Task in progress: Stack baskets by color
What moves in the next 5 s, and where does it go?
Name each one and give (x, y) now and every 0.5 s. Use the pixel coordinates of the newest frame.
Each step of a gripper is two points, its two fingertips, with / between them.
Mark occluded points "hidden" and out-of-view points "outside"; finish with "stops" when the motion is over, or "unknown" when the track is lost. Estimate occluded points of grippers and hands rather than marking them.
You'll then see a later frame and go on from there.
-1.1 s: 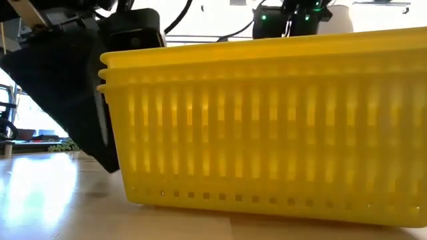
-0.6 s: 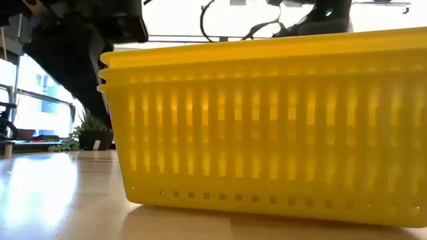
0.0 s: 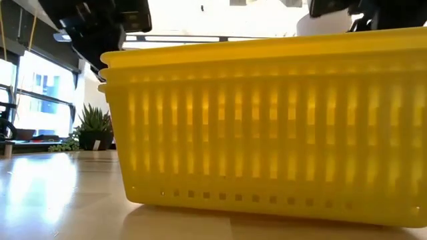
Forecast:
stack of yellow baskets: (278, 127) (278, 127) (278, 127) (265, 127) (258, 129) stops
left gripper: (115, 85)/(120, 89) (124, 89)/(123, 95) (125, 89)/(123, 95) (127, 91)/(124, 95) (132, 97)/(128, 99) (129, 73)/(124, 80) (124, 66)/(102, 71) (115, 74)/(89, 89) (111, 74)/(79, 85) (102, 55)/(75, 77) (99, 55)/(78, 77)
right gripper: (364, 120)/(354, 120) (414, 103)/(380, 100) (426, 97)/(404, 90) (420, 93)/(368, 80) (404, 106)/(338, 80) (342, 57)/(307, 34) (289, 23)/(268, 18) (294, 90)/(267, 72) (304, 83)/(300, 77) (315, 67)/(337, 81) (316, 58)/(341, 77)

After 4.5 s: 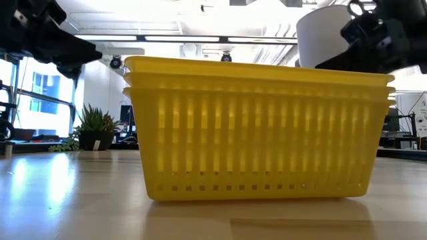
right gripper: (315, 67)/(337, 81) (316, 58)/(341, 77) (320, 48)/(344, 72) (322, 64)/(348, 82) (326, 71)/(351, 87) stops

